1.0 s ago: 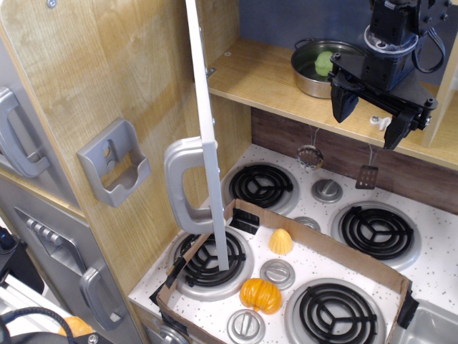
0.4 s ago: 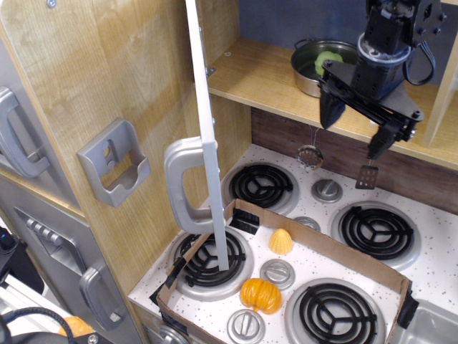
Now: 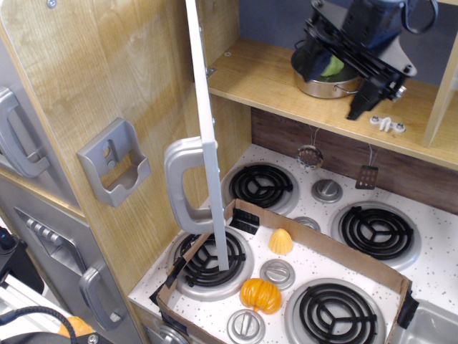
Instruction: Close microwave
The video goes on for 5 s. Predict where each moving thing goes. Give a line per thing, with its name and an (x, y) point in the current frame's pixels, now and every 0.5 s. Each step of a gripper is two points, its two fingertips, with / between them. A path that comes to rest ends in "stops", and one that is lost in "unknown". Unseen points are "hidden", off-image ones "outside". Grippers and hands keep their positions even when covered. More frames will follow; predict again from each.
gray microwave door: (205, 125) (205, 125) (205, 125) (205, 125) (205, 125) (207, 124) (224, 120) (251, 111) (288, 92) (304, 72) (312, 56)
black robot gripper: (306, 81)/(351, 119) (258, 58)/(299, 99) (211, 36)/(247, 80) (163, 13)/(195, 61) (141, 48)/(171, 94) (138, 82)/(167, 124) (168, 100)/(198, 137) (213, 105)/(244, 139) (255, 119)/(286, 153) (310, 101)/(341, 133) (340, 81)/(368, 112)

